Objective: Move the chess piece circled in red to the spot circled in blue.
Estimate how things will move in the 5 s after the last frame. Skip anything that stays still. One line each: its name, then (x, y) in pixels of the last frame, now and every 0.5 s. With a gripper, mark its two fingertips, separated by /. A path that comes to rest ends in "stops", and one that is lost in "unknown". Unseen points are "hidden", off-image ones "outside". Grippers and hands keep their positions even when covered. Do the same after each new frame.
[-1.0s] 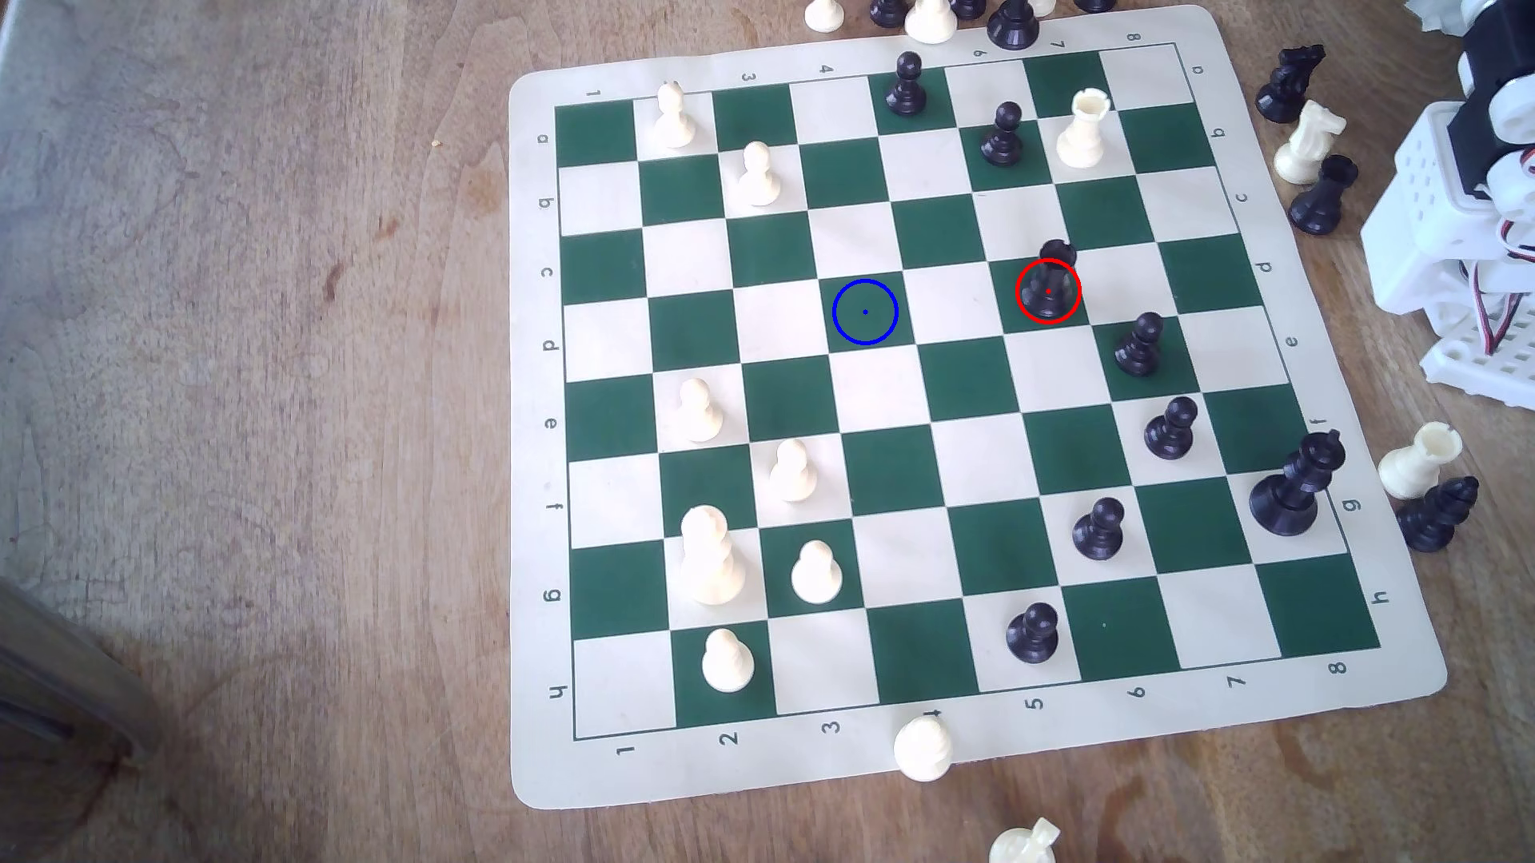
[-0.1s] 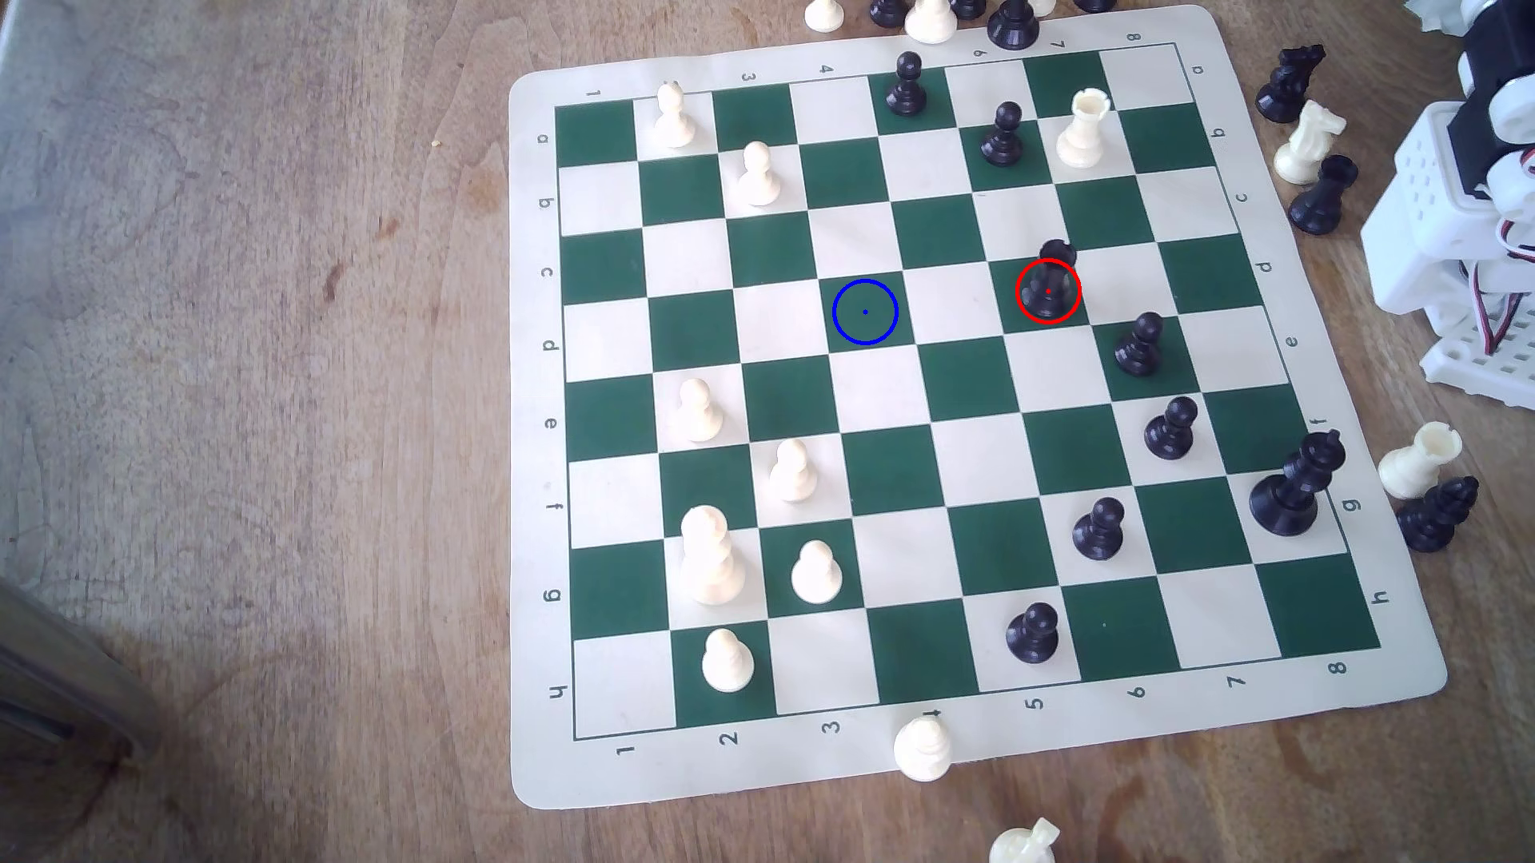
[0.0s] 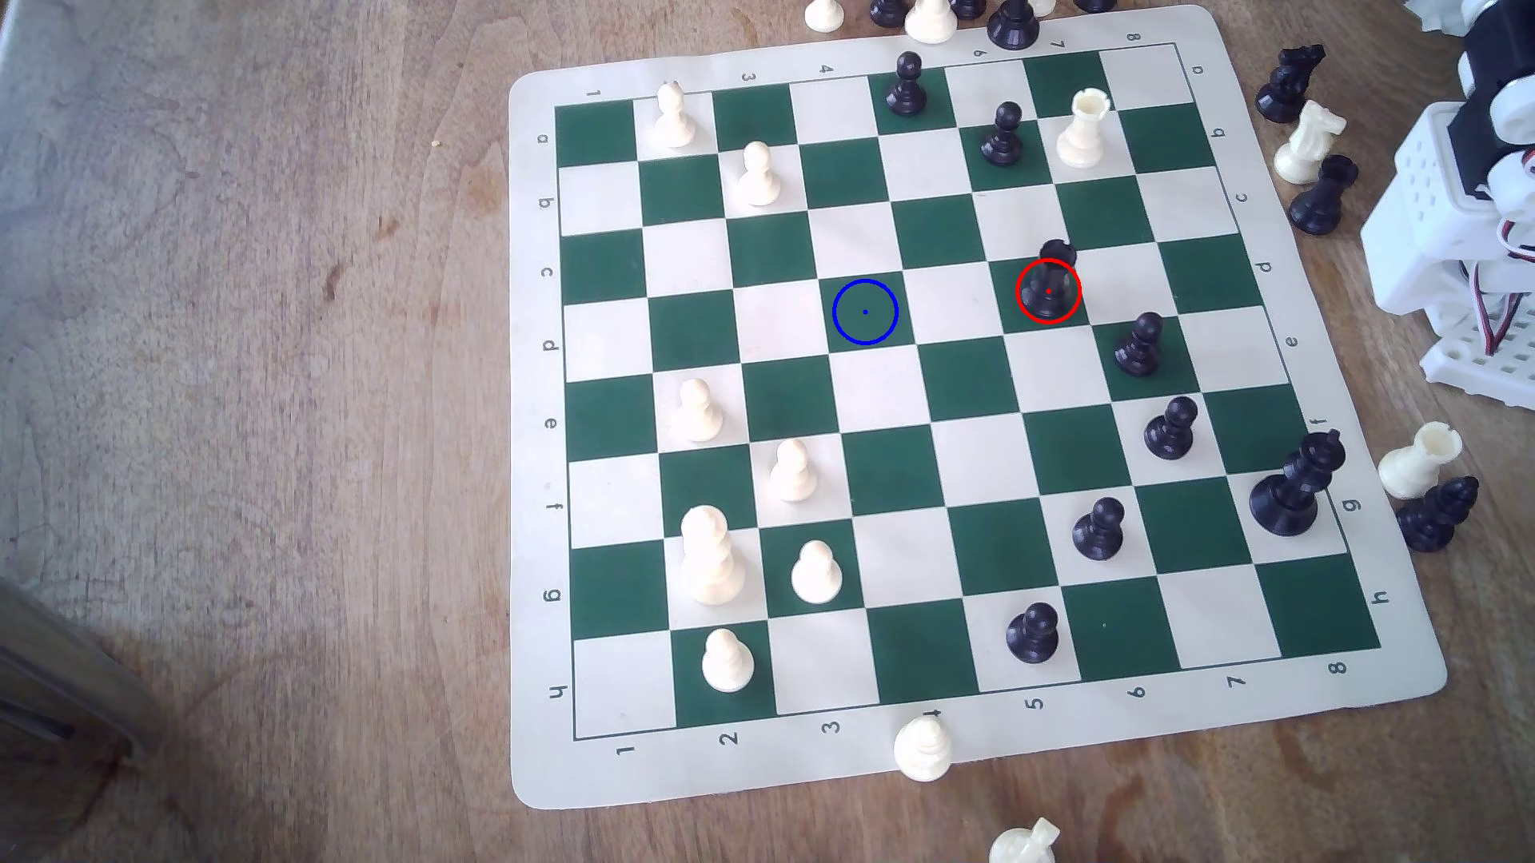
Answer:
black rook: (1051, 280) (1051, 280) (1051, 280) (1051, 280) (1051, 280) (1051, 280) (1051, 280) (1051, 280) (1051, 279) (1051, 278) (991, 208)
gripper: outside outside (1032, 152)/(1033, 155) (1019, 188)/(1026, 230) (1023, 214)/(1029, 257) (1040, 246)/(1047, 284) (1037, 248)/(1043, 285) (1032, 252)/(1038, 287) (1039, 265)/(1045, 292) (1043, 269)/(1046, 284) (996, 192)/(999, 208)

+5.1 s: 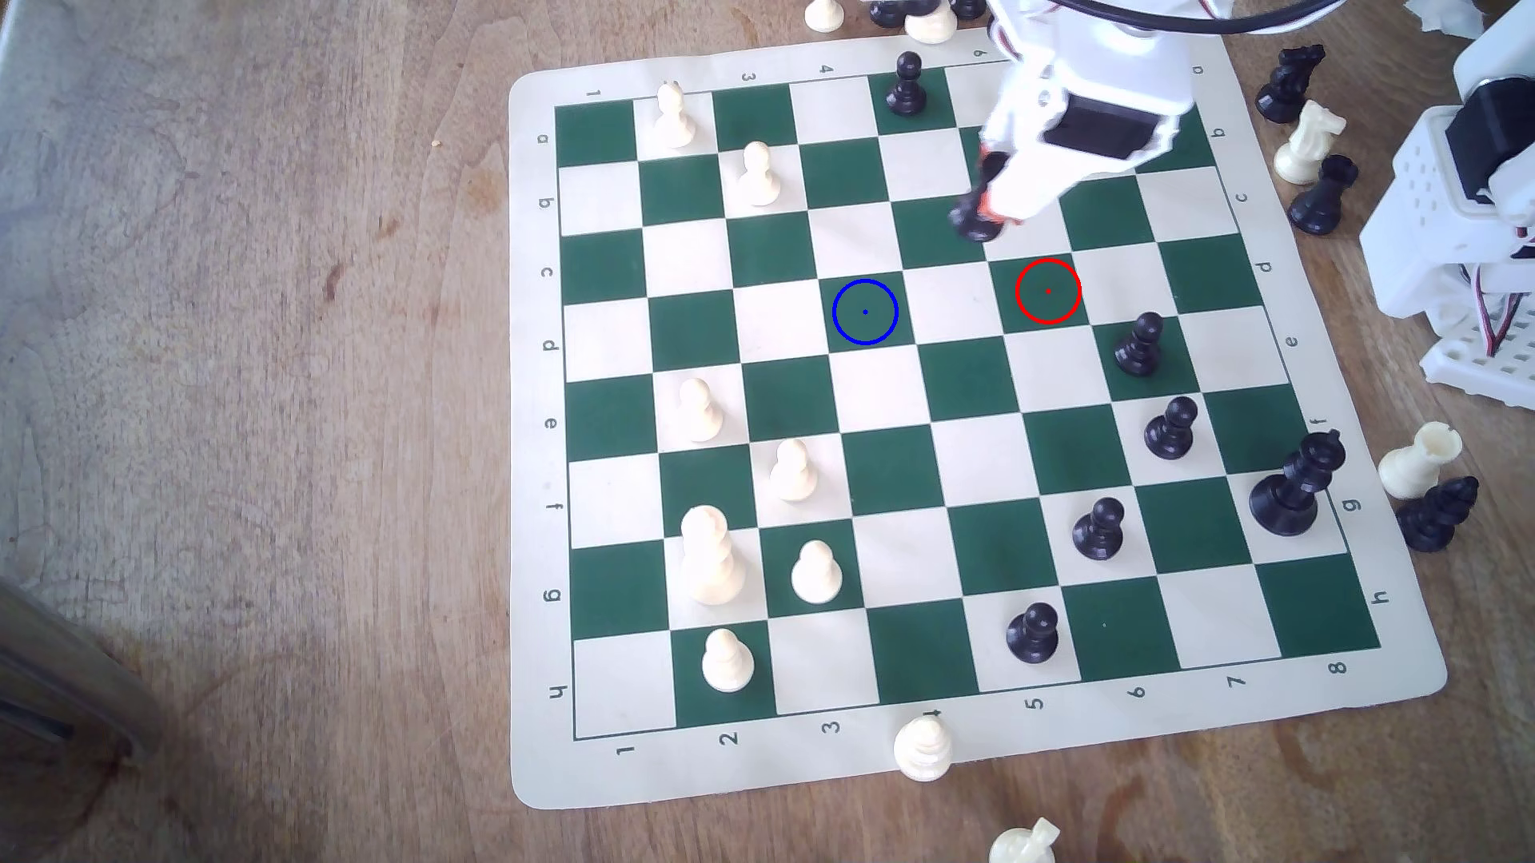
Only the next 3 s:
black rook: (983, 199) (887, 278) (875, 288) (869, 294) stops
gripper: (982, 192)/(985, 207) (880, 273)/(883, 288) (866, 297)/(868, 311) (863, 285)/(865, 299) (863, 293)/(866, 307) (852, 294)/(859, 340) (894, 252)/(904, 301)

